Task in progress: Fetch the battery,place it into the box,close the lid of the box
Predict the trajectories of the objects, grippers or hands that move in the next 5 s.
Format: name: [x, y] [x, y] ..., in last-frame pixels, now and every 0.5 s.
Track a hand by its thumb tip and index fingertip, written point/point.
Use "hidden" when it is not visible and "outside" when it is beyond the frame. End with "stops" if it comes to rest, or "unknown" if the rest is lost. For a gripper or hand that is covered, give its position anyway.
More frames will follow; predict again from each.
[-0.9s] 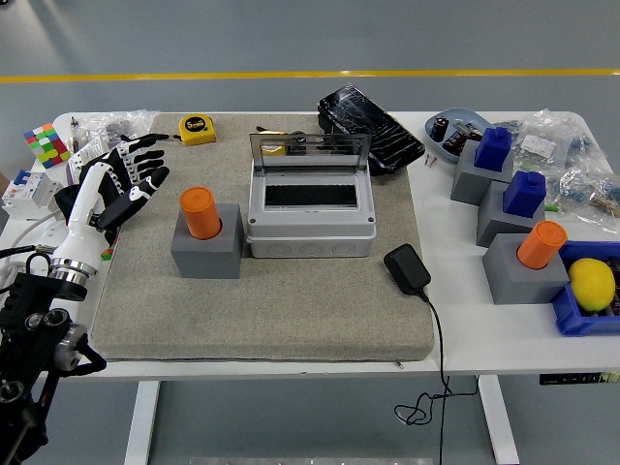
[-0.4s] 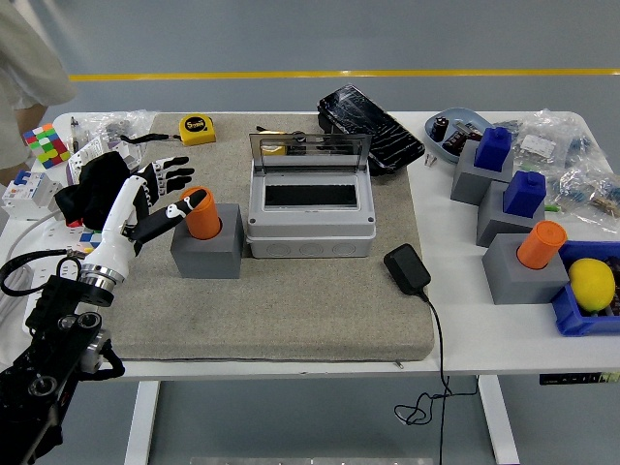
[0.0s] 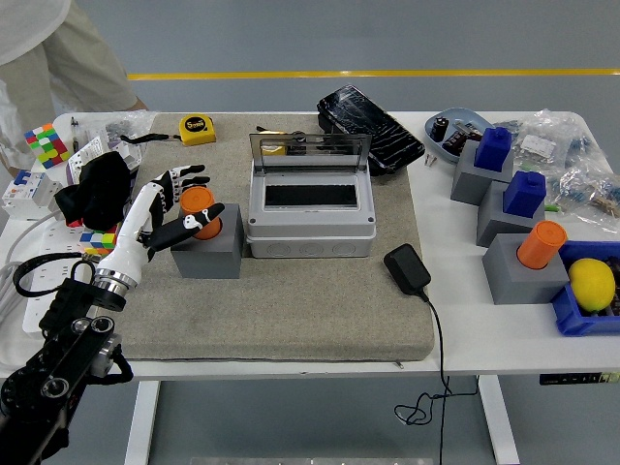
orange cylindrical battery: [201, 213] [201, 213] [202, 212] [202, 213] [201, 213] [206, 202] [280, 200] [300, 192] [293, 189] [296, 197] [301, 204]
white and black robot hand: [222, 206]/[203, 168] [238, 218]/[217, 171] [243, 219]/[225, 176] [244, 213]/[224, 185] [246, 208]/[223, 196] [254, 194]/[231, 195] [326, 213]/[312, 177] [340, 215]/[333, 175] [331, 210]/[333, 180] [340, 213]/[350, 164] [357, 201]/[362, 130]
human hand on the left: outside [42, 59]/[40, 69] [114, 93]/[111, 101] [168, 67]/[165, 74] [217, 43]/[216, 50] [195, 61]/[193, 69] [196, 62]/[194, 69] [196, 64]/[194, 72] stops
human hand on the right: outside outside [274, 19]/[276, 28] [288, 79]/[291, 97] [295, 131]/[302, 153] [297, 135]/[305, 160] stops

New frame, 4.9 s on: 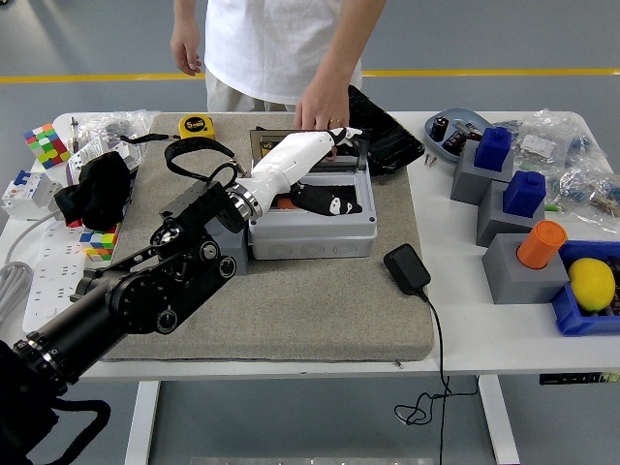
transparent box lid: [310, 150] [311, 153] [311, 163] [311, 177] [311, 189] stops
white and black robot hand: [360, 208]/[368, 135] [344, 171]/[335, 111] [359, 191]/[349, 137] [360, 202]/[350, 148] [341, 190]/[330, 139] [221, 97]/[205, 56] [120, 87]/[102, 57] [70, 83]/[51, 58] [60, 86]/[41, 62] [63, 90]/[44, 67] [70, 93]/[52, 71]
human hand on the left: [195, 68]/[193, 76] [195, 68]/[193, 76] [195, 70]/[193, 78] [186, 47]/[183, 54] [178, 28]/[175, 35] outside outside outside outside outside outside
human hand on the right: [297, 132]/[305, 158] [297, 133]/[305, 160] [298, 128]/[307, 151] [293, 134]/[304, 151] [236, 125]/[244, 137] outside outside outside outside outside outside

